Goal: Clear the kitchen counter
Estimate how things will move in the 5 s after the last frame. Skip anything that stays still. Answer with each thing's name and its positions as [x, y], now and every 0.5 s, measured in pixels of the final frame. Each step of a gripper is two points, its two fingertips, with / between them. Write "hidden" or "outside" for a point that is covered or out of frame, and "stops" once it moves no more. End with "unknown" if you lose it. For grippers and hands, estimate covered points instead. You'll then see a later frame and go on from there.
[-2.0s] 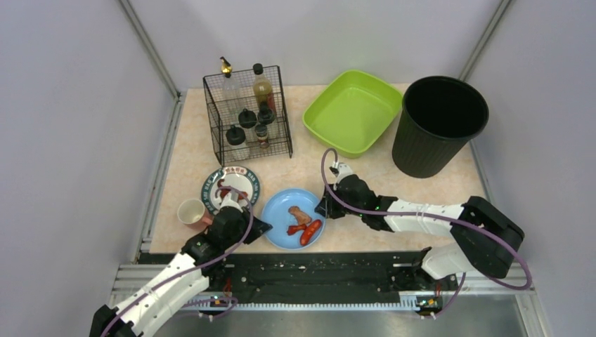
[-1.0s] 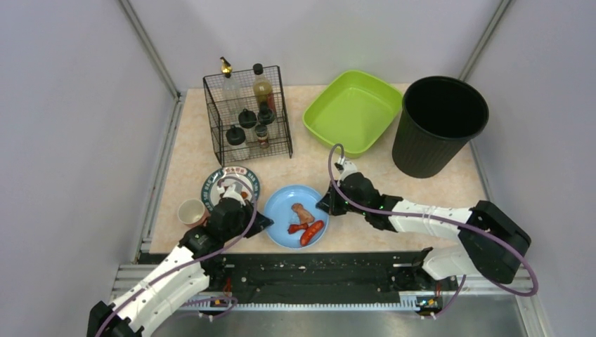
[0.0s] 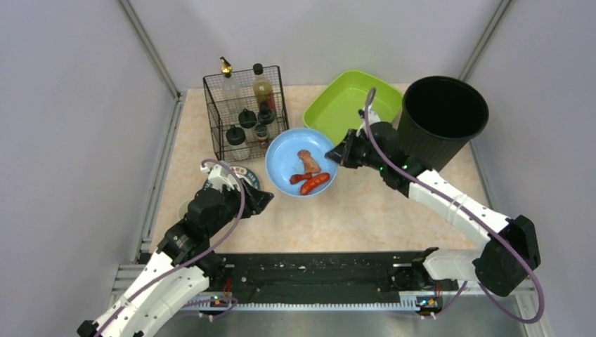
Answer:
blue plate: [302, 162] [336, 110] [402, 86] [449, 84] [456, 96] [456, 102] [450, 102] [455, 88] [468, 69] [443, 54] [389, 51]
red sausage: [315, 183] [342, 134] [398, 110] [436, 108] [441, 117] [438, 123] [432, 124] hidden hidden hidden hidden
brown chicken drumstick: [309, 162] [342, 114] [405, 93] [450, 92] [457, 103] [457, 108] [448, 108] hidden hidden hidden hidden
small red shrimp: [300, 178] [328, 129] [386, 100] [428, 96] [435, 108] [436, 115] [434, 116] hidden hidden hidden hidden
robot's left gripper: [260, 197]/[272, 194] [259, 198]/[271, 195] [268, 199]/[282, 196] [276, 196]/[289, 195] stops
robot's right gripper: [328, 154]/[329, 154] [364, 109]/[364, 110] [431, 96]/[431, 97] [475, 101]/[476, 102] [489, 111]/[490, 112] [486, 107]/[488, 108] [480, 102]/[481, 102] [478, 90]/[480, 90] [484, 75]/[485, 75] [474, 54]/[476, 54] [418, 49]/[420, 49]

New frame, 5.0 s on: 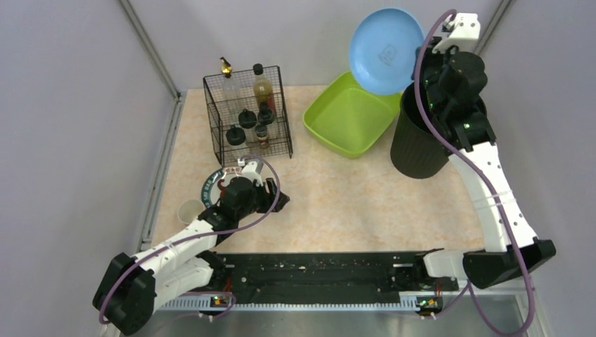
blue plate: [388, 51] [341, 78] [339, 93] [337, 108] [337, 126] [334, 144] [326, 170] [321, 189] [324, 193] stops
green plastic tub: [353, 113] [353, 113] [353, 113] [353, 113] [351, 120] [345, 134] [338, 156] [332, 173] stops
robot's left gripper: [276, 197]/[288, 197] [275, 197]/[288, 197] [275, 196]/[288, 197] [274, 197]/[287, 197] [275, 198]/[288, 198] [275, 198]/[287, 198] [275, 198]/[287, 198] [274, 198]/[287, 198] [272, 198]/[286, 198] [257, 197]/[277, 194] [245, 211]/[260, 199]
robot's right gripper: [419, 48]/[421, 48] [367, 76]/[368, 77] [358, 92]/[359, 93] [360, 102]/[361, 102] [357, 118]/[358, 118] [352, 134]/[353, 134] [349, 161]/[350, 160] [341, 178]/[345, 177] [344, 191]/[356, 185] [344, 167]/[358, 162] [333, 170]/[347, 163]

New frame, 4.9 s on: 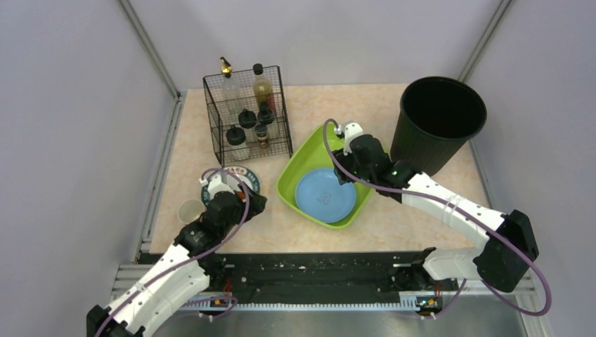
white plate with green lettered rim: [231, 190] [231, 190] [231, 190] [231, 190] [231, 190] [237, 190] [242, 192] [245, 194] [238, 193] [241, 192] [256, 186]
curled octopus tentacle: hidden [223, 184] [223, 184] [223, 184] [223, 184] [232, 182] [240, 183] [248, 183] [251, 182] [256, 182] [273, 177]
red-brown meat piece: hidden [228, 196] [228, 196] [228, 196] [228, 196] [234, 195] [238, 197] [243, 197] [242, 193] [245, 192] [260, 186]
orange chicken wing: [239, 195] [239, 195] [239, 195] [239, 195] [239, 195] [244, 196] [248, 200] [252, 202] [251, 199] [254, 198] [269, 194]
robot's left gripper: [246, 208]/[264, 198] [243, 223]/[252, 207] [240, 225]/[246, 209] [236, 220]/[239, 207] [234, 217]/[235, 212] [235, 210]/[235, 210] [235, 214]/[235, 214] [230, 214]/[230, 214] [223, 213]/[223, 213] [224, 213]/[224, 213] [236, 207]/[236, 207]
robot's right gripper: [336, 171]/[350, 164] [331, 171]/[345, 164] [330, 172]/[343, 164] [330, 171]/[342, 164] [330, 172]/[342, 164] [329, 173]/[342, 165] [329, 173]/[342, 166] [329, 173]/[341, 166] [328, 174]/[339, 166] [319, 181]/[331, 172] [302, 180]/[313, 172]

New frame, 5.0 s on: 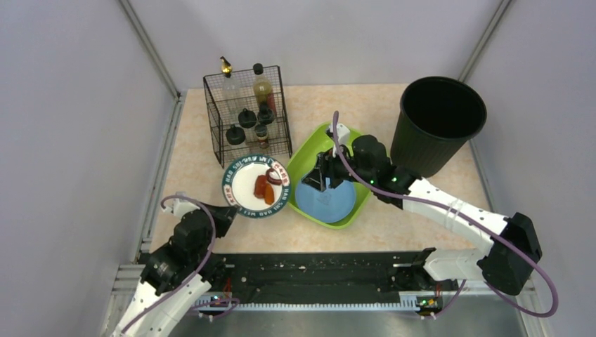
white plate with green lettered rim: [256, 186] [269, 184] [270, 184] [272, 183] [273, 182] [275, 182] [280, 176] [289, 157] [304, 115] [360, 78] [425, 65]
curled octopus tentacle: [273, 177] [287, 175] [288, 175] [289, 174] [290, 173] [291, 172] [296, 165] [305, 148] [322, 109] [377, 78] [441, 71]
red-brown meat piece: [260, 186] [273, 184] [274, 184] [275, 183] [277, 183] [279, 183] [283, 177] [292, 160] [307, 119] [359, 83] [420, 71]
orange chicken wing: [269, 194] [281, 192] [282, 193] [284, 192] [285, 191] [288, 190] [293, 184] [301, 167] [315, 129] [365, 93] [423, 82]
robot's left gripper: [237, 207]/[237, 207] [248, 203]/[248, 203] [250, 204]/[250, 204] [252, 202]/[252, 202] [254, 204]/[254, 204] [257, 206]/[258, 204] [258, 205]/[264, 198] [250, 200]/[255, 195] [254, 196]/[258, 193] [266, 195]/[270, 193] [276, 195]/[280, 194]
robot's right gripper: [302, 180]/[313, 173] [299, 187]/[309, 183] [298, 186]/[303, 185] [295, 187]/[299, 186] [294, 184]/[295, 184] [296, 183]/[297, 183] [303, 181]/[303, 181] [314, 171]/[315, 171] [326, 120]/[327, 120] [375, 90]/[375, 91] [438, 86]/[438, 87]

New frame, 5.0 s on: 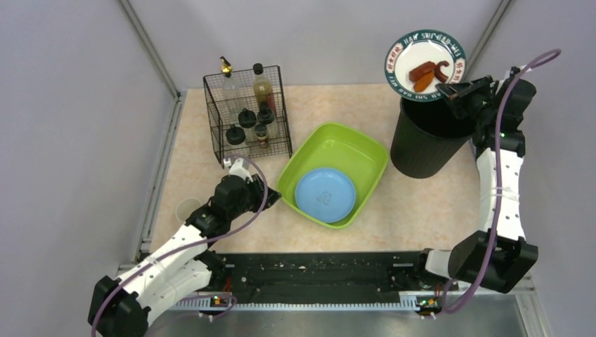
white plate with green lettered rim: [426, 65] [442, 77] [453, 90] [462, 100] [452, 94] [455, 79] [443, 62] [383, 87] [354, 133] [341, 165] [331, 183]
curled octopus tentacle: [441, 71] [450, 86] [446, 105] [442, 122] hidden hidden hidden hidden hidden hidden hidden
red-brown meat piece: [421, 71] [429, 86] [425, 103] [421, 119] hidden hidden hidden hidden hidden hidden hidden
orange chicken wing: [424, 82] [432, 94] [429, 109] [426, 122] hidden hidden hidden hidden hidden hidden hidden
robot's left gripper: [276, 195]/[280, 194] [274, 190]/[286, 188] [274, 190]/[285, 189] [277, 194]/[287, 193] [280, 195]/[290, 195] [281, 195]/[290, 195] [278, 196]/[287, 197] [273, 192]/[282, 192] [259, 188]/[272, 187] [251, 186]/[268, 184] [244, 187]/[263, 183]
robot's right gripper: [438, 86]/[439, 87] [463, 98]/[463, 98] [480, 111]/[481, 112] [476, 114]/[477, 114] [468, 106]/[469, 106] [473, 94]/[475, 94] [465, 74]/[467, 74] [404, 95]/[405, 95] [372, 135]/[372, 134] [361, 168]/[362, 168] [349, 178]/[351, 177]

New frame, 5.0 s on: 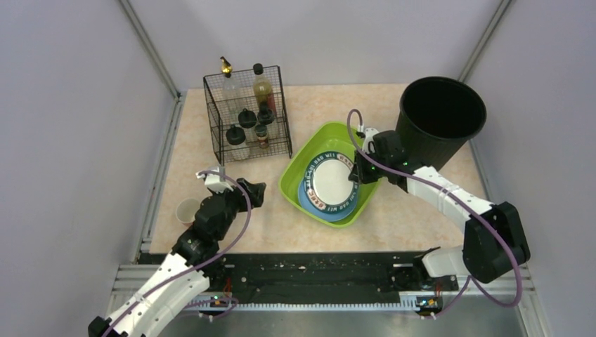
pink mug: [192, 214] [192, 214] [192, 214] [192, 214] hidden hidden hidden [194, 214] [195, 213] [209, 201] [237, 192]
robot's left gripper: [244, 187]/[264, 183] [243, 187]/[262, 183] [239, 190]/[259, 184] [214, 194]/[231, 178] [198, 200]/[213, 177] [188, 204]/[200, 180] [193, 204]/[201, 188] [194, 210]/[201, 195] [198, 205]/[199, 203] [214, 193]/[216, 192] [253, 188]/[255, 187]
robot's right gripper: [349, 178]/[351, 177] [347, 183]/[358, 181] [352, 173]/[368, 170] [335, 179]/[350, 173] [331, 184]/[345, 177] [331, 190]/[344, 183] [331, 193]/[344, 185] [330, 193]/[343, 186] stops

